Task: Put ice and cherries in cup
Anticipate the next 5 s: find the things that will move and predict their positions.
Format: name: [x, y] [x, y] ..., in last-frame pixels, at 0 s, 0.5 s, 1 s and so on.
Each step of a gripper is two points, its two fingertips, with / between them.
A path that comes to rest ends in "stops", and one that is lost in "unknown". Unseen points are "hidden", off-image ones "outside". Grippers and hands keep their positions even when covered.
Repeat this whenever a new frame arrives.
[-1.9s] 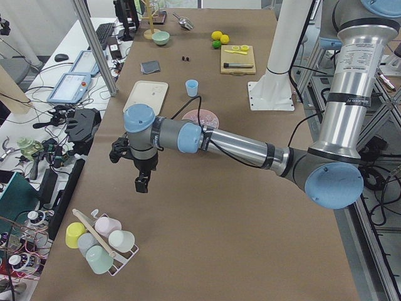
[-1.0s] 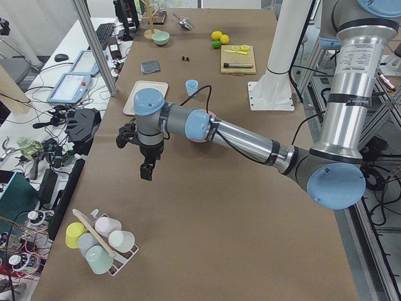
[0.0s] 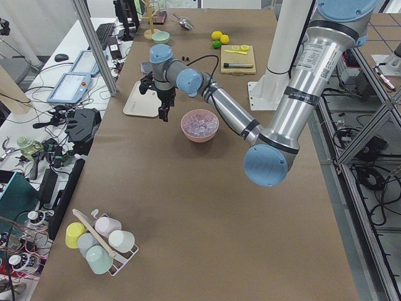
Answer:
clear ice cube: [203, 131] [203, 131] [203, 131] [203, 131] [203, 131] [203, 132] [204, 131] [204, 129] [198, 114] [191, 96] [187, 84]
robot's left gripper: [166, 122]/[172, 108] [175, 119]/[180, 106] [189, 120]/[192, 109] [198, 124]/[200, 113] [201, 131]/[203, 120] [204, 132]/[206, 120] [205, 131]/[206, 123] [204, 129]/[205, 123] [199, 120]/[200, 114] [190, 91]/[191, 85] [186, 85]/[188, 80]
robot's right gripper: outside outside [189, 0]/outside outside outside outside stops

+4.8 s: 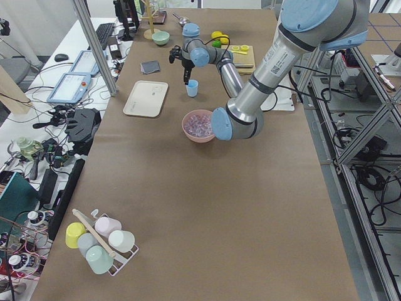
robot's left gripper: [187, 85]/[188, 79] [187, 87]/[189, 82] [189, 85]/[191, 80] [189, 82]/[191, 77] [190, 83]/[192, 78] [189, 88]/[191, 77] [192, 112]/[192, 99] [203, 127]/[200, 114] [210, 130]/[207, 118] [212, 130]/[210, 119] [212, 128]/[211, 122]

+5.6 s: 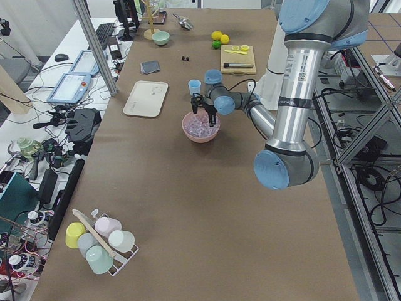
clear ice cube: [212, 127] [199, 105] [191, 88] [188, 79] [190, 83] [191, 86] hidden hidden hidden hidden hidden
robot's left gripper: [211, 126]/[211, 123] [201, 112]/[201, 109] [187, 79]/[188, 76] [189, 80]/[189, 77] [192, 84]/[192, 81] [190, 86]/[191, 77] [178, 88]/[178, 77] [168, 118]/[168, 105] [167, 126]/[169, 113] stops
robot's right gripper: outside outside outside outside outside outside [191, 3]/outside [187, 22]/[184, 17] [189, 49]/[186, 44] [189, 60]/[186, 53] [189, 61]/[186, 54]

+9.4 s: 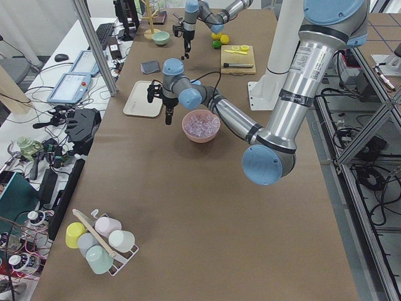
pair of dark cherries: [185, 57] [185, 60] [191, 69] [197, 78] [196, 80] [195, 82] hidden hidden hidden hidden hidden
robot's left gripper: [168, 124]/[170, 110] [168, 123]/[170, 110] [169, 125]/[171, 111] [169, 126]/[171, 112] [169, 128]/[171, 114] [169, 127]/[171, 114] [169, 127]/[171, 113] [163, 127]/[164, 112] [146, 151]/[151, 135] [152, 197]/[159, 176] [152, 195]/[159, 173]
robot's right gripper: [186, 54]/[186, 54] [185, 57]/[185, 57] [194, 69]/[194, 69] [198, 75]/[198, 75] [197, 77]/[197, 77] [196, 78]/[196, 77] [191, 75]/[192, 70] [171, 38]/[171, 35] [174, 6]/[173, 4] outside outside

